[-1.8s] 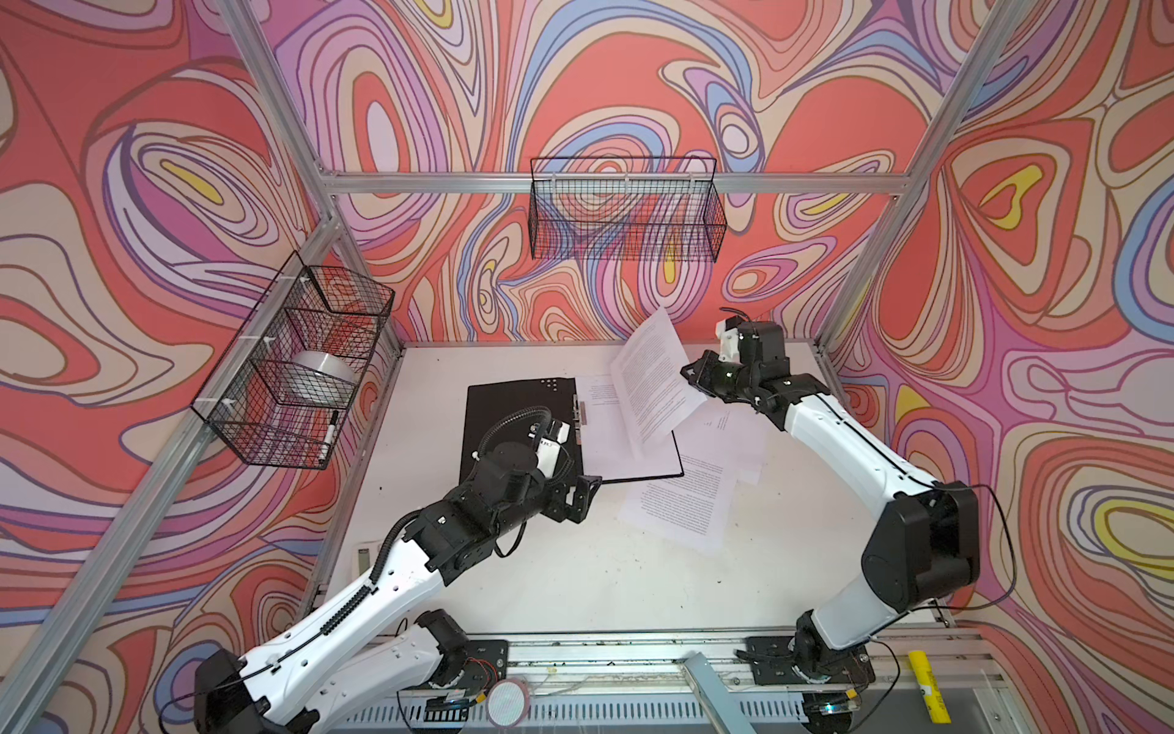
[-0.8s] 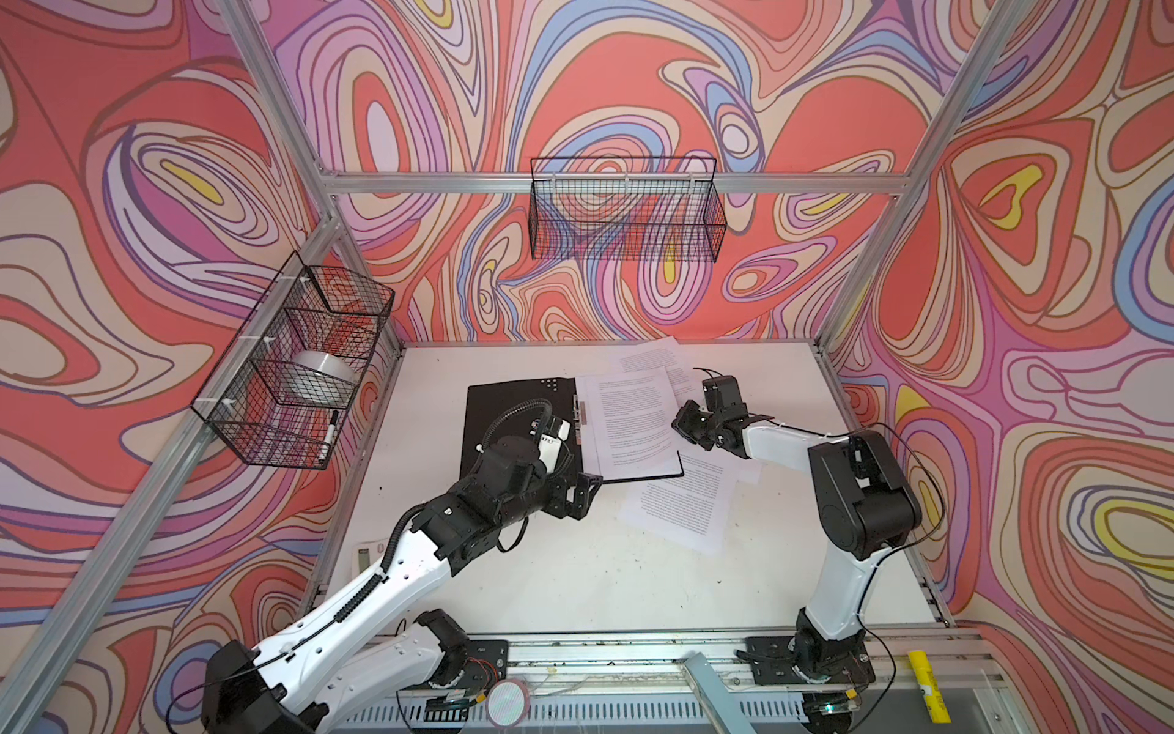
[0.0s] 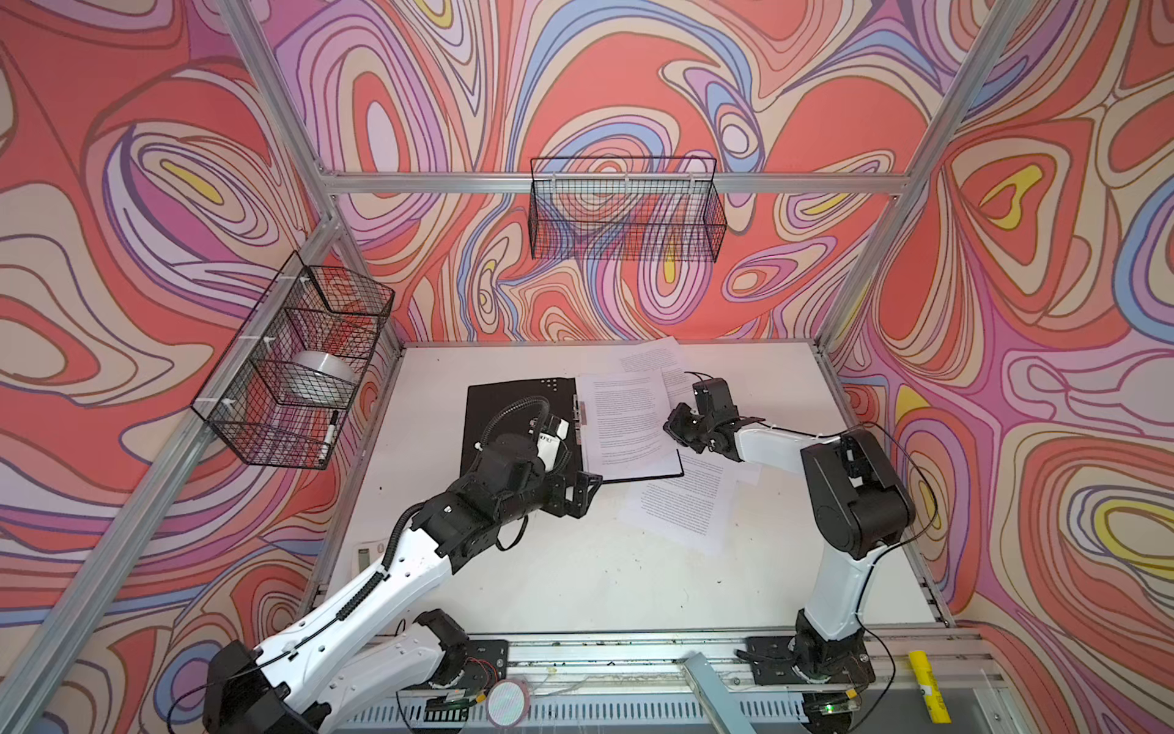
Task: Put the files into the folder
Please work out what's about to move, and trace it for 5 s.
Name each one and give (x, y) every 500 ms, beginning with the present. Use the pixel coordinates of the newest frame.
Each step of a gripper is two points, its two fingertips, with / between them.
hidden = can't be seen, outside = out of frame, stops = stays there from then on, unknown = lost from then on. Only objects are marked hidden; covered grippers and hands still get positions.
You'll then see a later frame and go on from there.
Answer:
robot's right gripper: (665, 425)/(665, 425) (664, 425)/(664, 425) (664, 428)/(664, 428) (663, 428)/(663, 429) (661, 432)/(661, 432) (660, 433)/(660, 434) (659, 433)/(659, 433) (657, 432)/(662, 435) (654, 422)/(663, 428) (654, 425)/(670, 435) (696, 385)/(731, 405)

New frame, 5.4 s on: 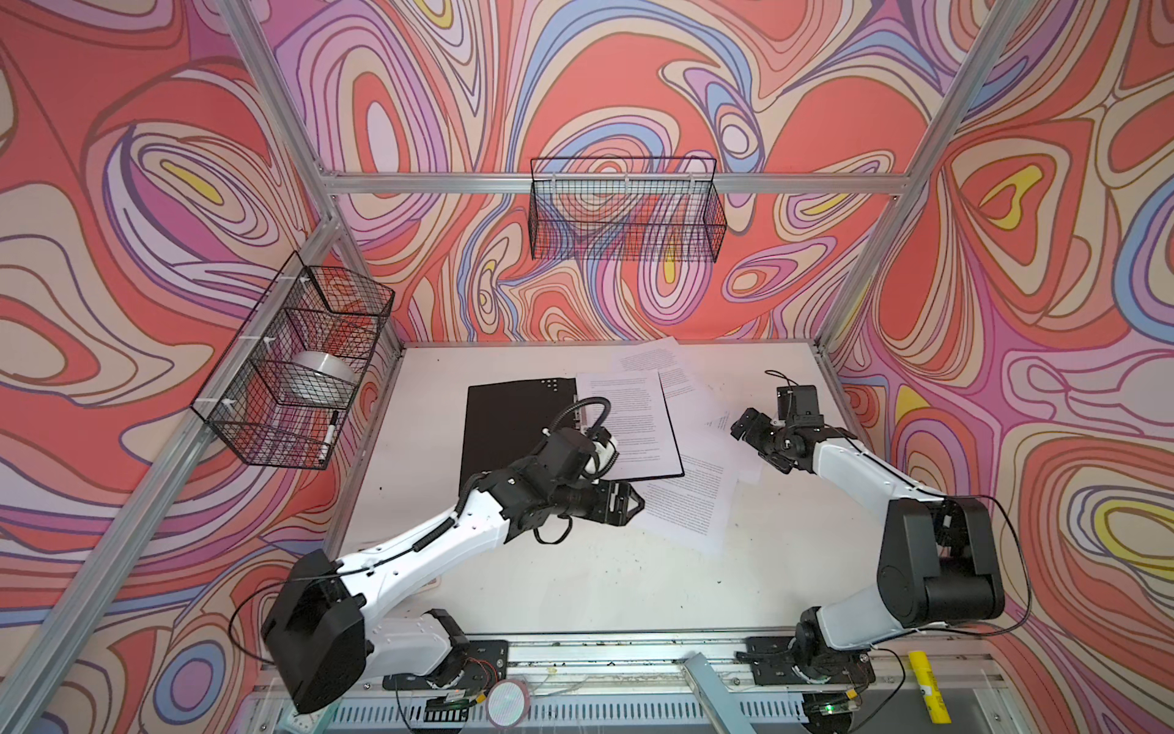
printed paper sheet: (681, 501) (681, 501) (681, 501) (682, 499) (682, 495) (688, 487) (693, 484) (712, 472) (733, 452) (733, 417) (670, 395)
robot's left gripper: (606, 497)/(642, 503) (633, 516)/(670, 524) (646, 511)/(683, 518) (647, 514)/(684, 522) (649, 513)/(685, 522) (650, 513)/(685, 522) (651, 517)/(686, 523) (630, 437)/(667, 440) (551, 439)/(599, 454) (547, 451)/(593, 467) (552, 453)/(597, 471)
robot's right gripper: (733, 426)/(766, 450) (724, 452)/(754, 477) (716, 450)/(744, 475) (703, 445)/(726, 470) (699, 450)/(719, 476) (710, 465)/(720, 478) (718, 482)/(719, 482) (737, 478)/(737, 478) (758, 443)/(758, 444) (737, 400)/(738, 400) (668, 378)/(668, 378)

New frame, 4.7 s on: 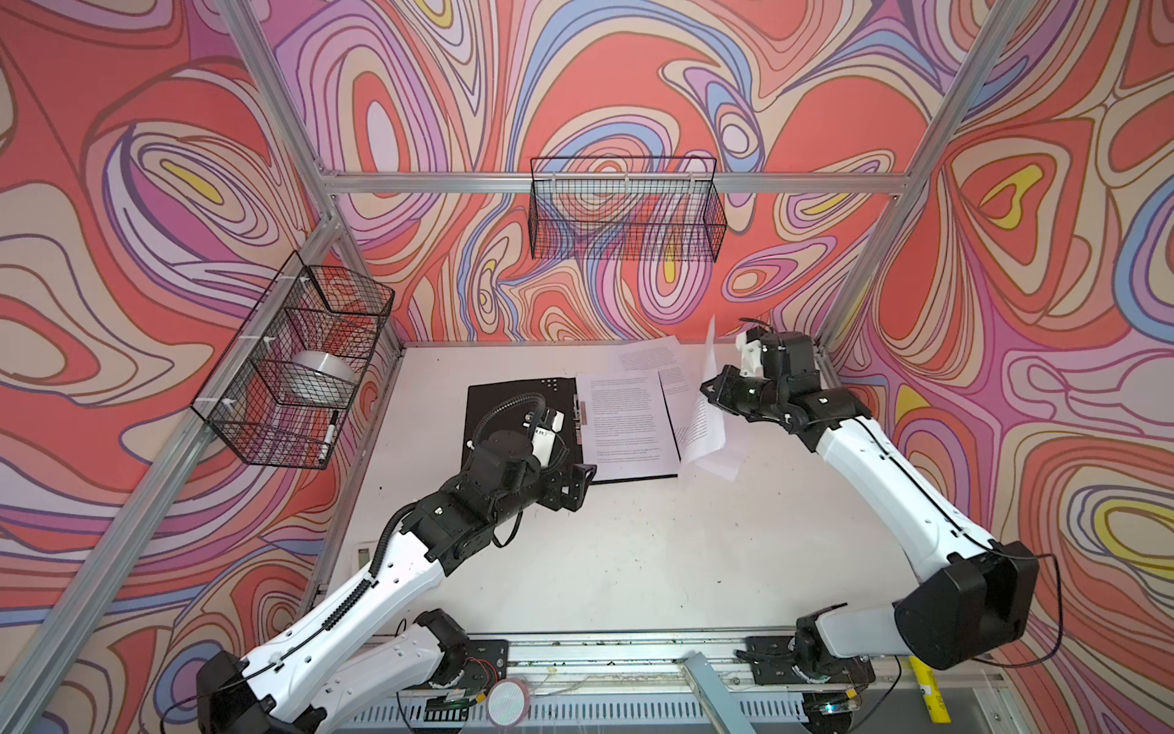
printed paper sheet: (706, 400) (646, 391) (641, 415) (638, 423) (631, 423) stops
robot's right gripper: (703, 386)/(703, 387) (647, 375)/(647, 375) (670, 396)/(671, 396) (669, 424)/(669, 424) (660, 411)/(660, 412) (655, 410)/(655, 410) (652, 413)/(653, 414) stops

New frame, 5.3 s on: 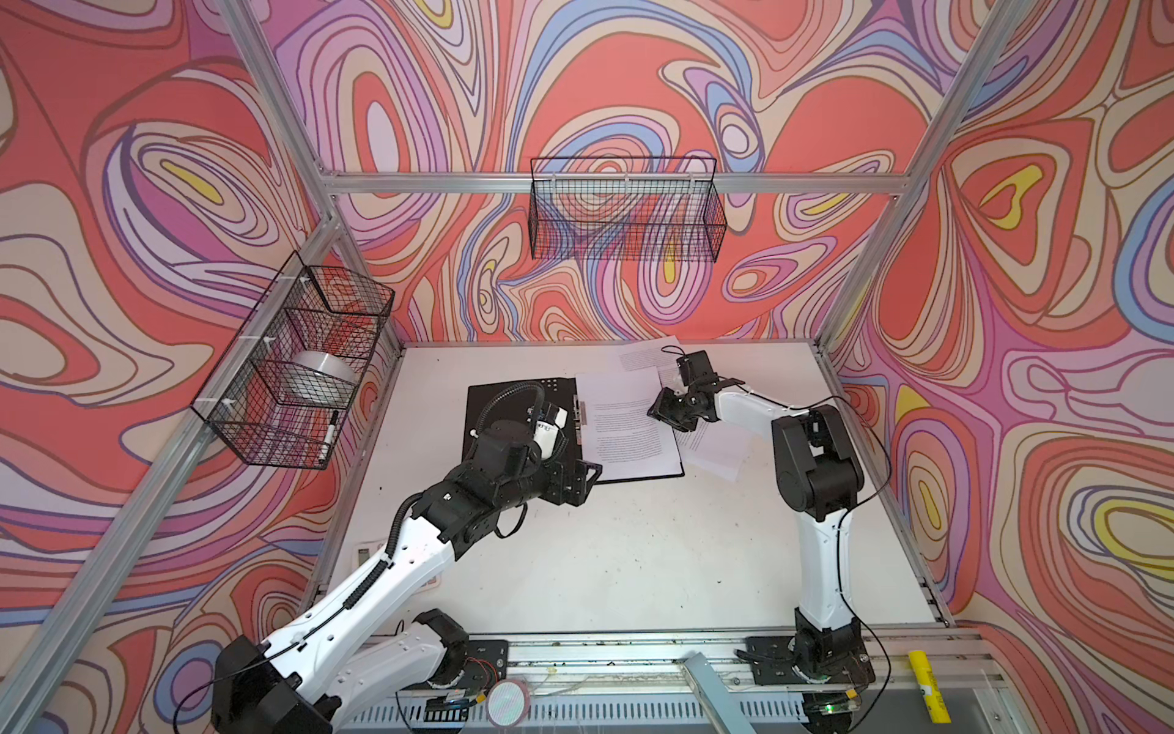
robot's left gripper: (557, 455)/(600, 468) (551, 455)/(596, 465) (557, 446)/(596, 446) (583, 413)/(604, 410) (583, 417)/(599, 414) (582, 417)/(596, 414) (583, 414)/(596, 410) (579, 415)/(593, 412) (580, 418)/(591, 415) stops
robot's right gripper: (648, 412)/(663, 420) (648, 407)/(677, 419) (673, 397)/(706, 411) (668, 430)/(704, 444) (665, 437)/(699, 451) (663, 440)/(698, 454) stops

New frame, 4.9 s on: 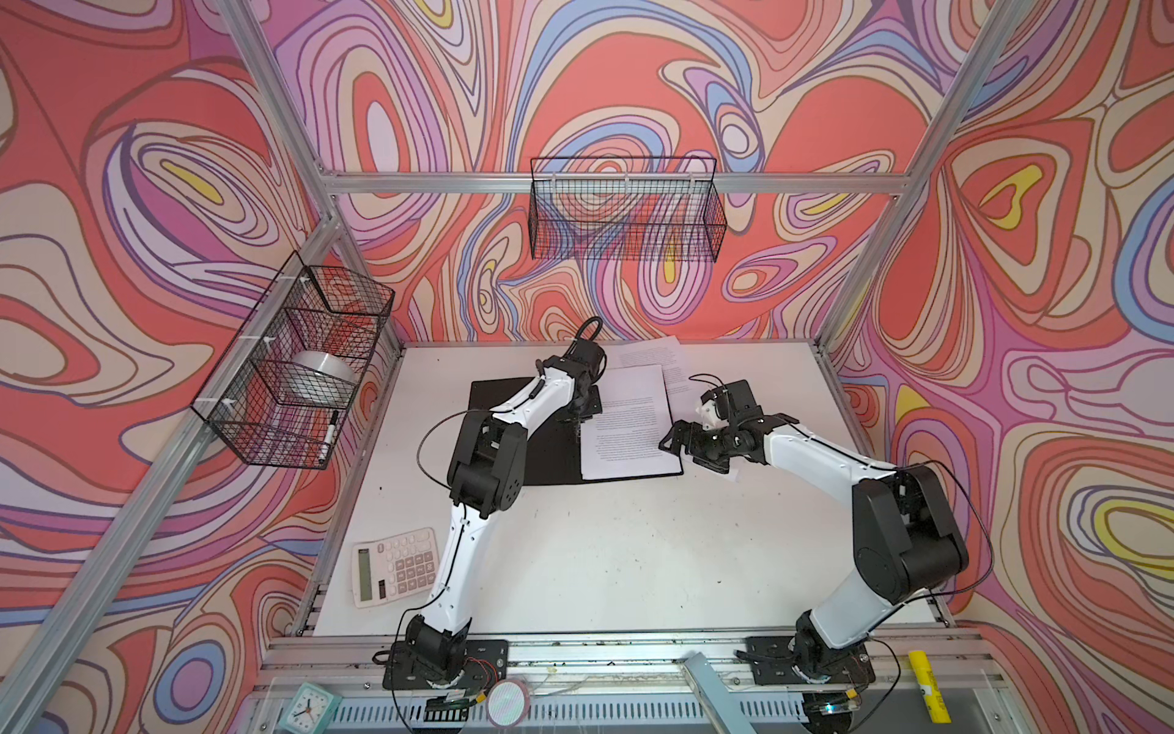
printed paper sheet: (627, 422) (618, 437) (608, 464) (606, 474) stops
printed paper sheet: (708, 433) (708, 433) (708, 433) (708, 433) (708, 433) (708, 433) (702, 442) (691, 461) stops
open black folder: (572, 428) (561, 442) (550, 468) (546, 478) stops
robot's left gripper: (580, 415)/(585, 414) (571, 430)/(575, 429) (561, 456)/(565, 456) (559, 467)/(564, 467) (554, 437)/(591, 433) (576, 460)/(622, 461) (551, 466)/(598, 464) (587, 462)/(629, 463) (662, 458)/(696, 455) (679, 462)/(710, 457) (675, 469)/(706, 464)
robot's right gripper: (659, 446)/(693, 460) (659, 446)/(693, 460) (676, 436)/(708, 455) (697, 430)/(728, 453) (724, 418)/(755, 444) (736, 391)/(766, 415) (728, 395)/(755, 417) (716, 455)/(747, 479) (731, 442)/(750, 459) (729, 457)/(751, 476) (724, 452)/(748, 474)

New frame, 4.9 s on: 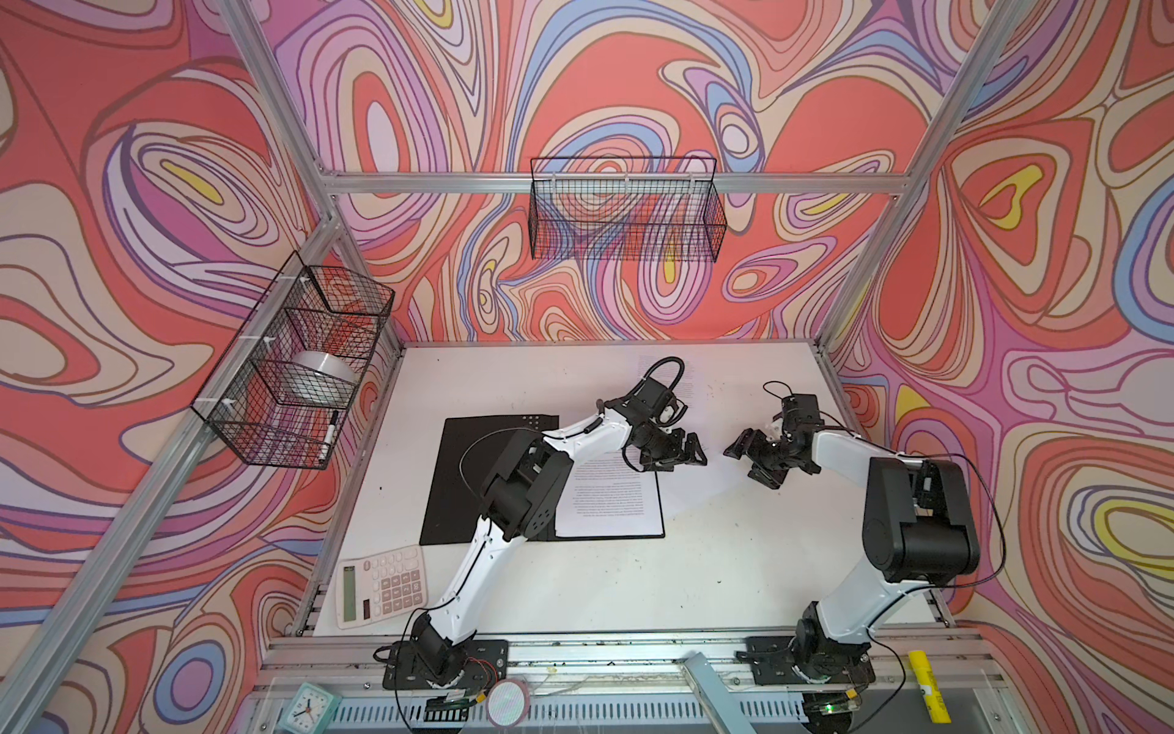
printed paper sheet: (690, 464) (688, 462) (686, 462) (686, 462) (685, 462) (687, 462) (688, 462) (690, 461) (704, 462) (721, 461) (763, 437)
printed paper sheet: (668, 385) (668, 385) (668, 385) (668, 385) (668, 385) (668, 385) (669, 386) (679, 389) (706, 396) (715, 402) (704, 406)
robot's left gripper: (675, 469)/(706, 464) (675, 469)/(706, 464) (674, 469)/(705, 465) (674, 469)/(704, 465) (674, 469)/(704, 465) (673, 469)/(703, 465) (672, 469)/(703, 465) (676, 469)/(706, 462) (691, 415)/(719, 406) (623, 421)/(657, 416) (580, 429)/(618, 430)
robot's right gripper: (725, 453)/(749, 475) (711, 444)/(732, 468) (703, 423)/(720, 446) (705, 429)/(721, 448) (704, 431)/(716, 448) (704, 413)/(713, 427) (711, 441)/(716, 447) (724, 454)/(724, 454) (745, 450)/(746, 450) (760, 446)/(761, 447) (773, 405)/(773, 406)

